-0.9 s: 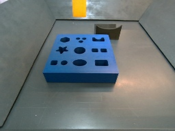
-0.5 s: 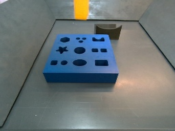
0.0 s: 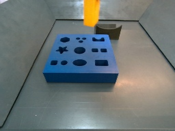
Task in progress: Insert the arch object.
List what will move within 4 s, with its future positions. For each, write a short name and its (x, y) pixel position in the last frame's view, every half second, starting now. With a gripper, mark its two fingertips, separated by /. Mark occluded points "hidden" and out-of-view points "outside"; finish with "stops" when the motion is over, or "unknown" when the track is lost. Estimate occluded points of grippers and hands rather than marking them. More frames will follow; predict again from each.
orange arch block: (92, 10) (97, 12) (99, 12) (101, 17) (104, 25) (103, 27) (101, 30) (99, 35) (98, 40)
blue board with shaped holes: (81, 57) (81, 57) (81, 57) (81, 57) (81, 57) (81, 57) (81, 57) (80, 58) (78, 61)
robot gripper: outside (105, 6)/(98, 4) (104, 6)/(99, 4) (104, 13)/(101, 10) (105, 24)/(104, 21) (104, 27)/(103, 23) (101, 29)/(101, 26) (99, 34)/(99, 31) (99, 41)/(98, 37)

